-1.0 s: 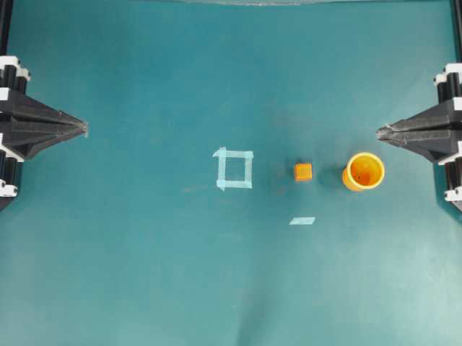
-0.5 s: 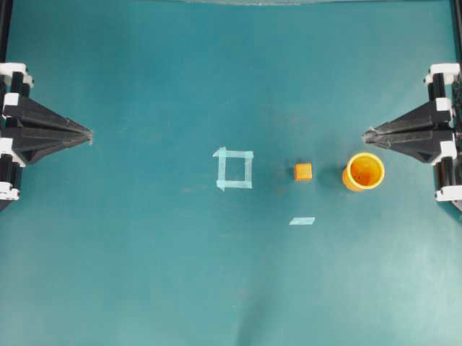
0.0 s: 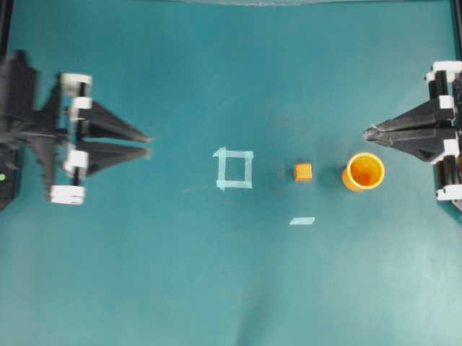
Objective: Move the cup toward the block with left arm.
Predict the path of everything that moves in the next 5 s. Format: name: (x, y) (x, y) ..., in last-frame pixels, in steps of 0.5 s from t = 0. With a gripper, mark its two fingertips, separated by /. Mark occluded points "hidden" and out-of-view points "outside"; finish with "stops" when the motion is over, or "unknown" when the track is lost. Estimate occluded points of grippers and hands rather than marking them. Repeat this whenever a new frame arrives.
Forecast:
orange cup: (363, 172) (363, 172) (363, 172) (363, 172) (363, 172) (364, 173) (369, 176) (368, 174) (361, 168) (343, 156) (324, 148)
robot's left gripper: (147, 132)/(146, 153) (245, 126)/(245, 180) (305, 144)/(308, 193) (342, 160)/(344, 207) (349, 152)/(353, 198) (360, 154)/(365, 199) (371, 158)/(375, 203) (379, 163)/(383, 201) (368, 155)/(371, 189) (348, 141)/(348, 178) (326, 128)/(327, 166)

